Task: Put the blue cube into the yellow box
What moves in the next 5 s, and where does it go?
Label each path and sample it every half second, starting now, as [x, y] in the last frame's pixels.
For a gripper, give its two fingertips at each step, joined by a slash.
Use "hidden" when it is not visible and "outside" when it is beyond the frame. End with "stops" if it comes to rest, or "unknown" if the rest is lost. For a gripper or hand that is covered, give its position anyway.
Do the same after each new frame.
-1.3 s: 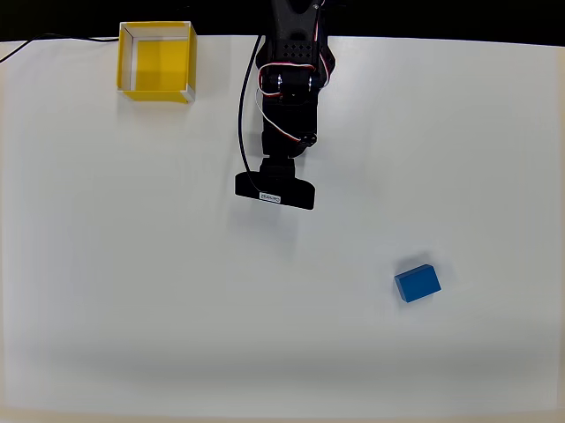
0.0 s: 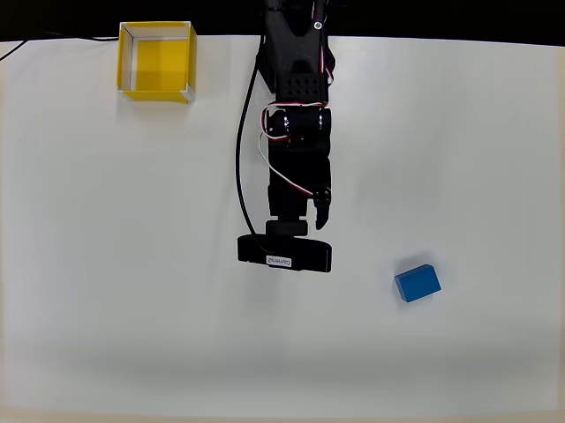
blue cube: [418, 283] [418, 283] [418, 283] [418, 283] [418, 283] [418, 283] [419, 285] [420, 282] [421, 280] [395, 278] [314, 265]
gripper: [296, 231]/[312, 231] [330, 298]/[378, 311] [371, 291]/[424, 339] [390, 271]/[429, 325] [400, 268]/[433, 320] [400, 273]/[428, 317] [405, 275]/[425, 304] [407, 281]/[422, 302] [405, 280]/[422, 295] [402, 282]/[426, 290] [301, 273]/[328, 279]

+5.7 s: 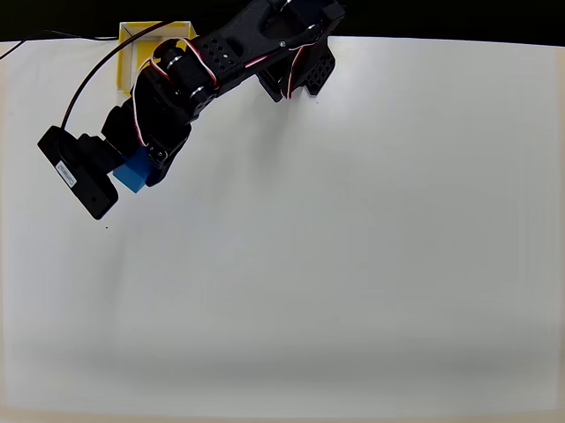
blue cube: [135, 170] [138, 124] [142, 77] [149, 59] [156, 53] [158, 63] stops
gripper: [127, 171]/[147, 189] [113, 83]/[125, 106] [128, 58]/[136, 81] [150, 52]/[156, 74] [145, 40]/[149, 70] [149, 35]/[155, 69] [178, 28]/[179, 32] [156, 65]/[156, 65] [206, 166]/[206, 166] [253, 197]/[253, 197] [273, 176]/[273, 176]

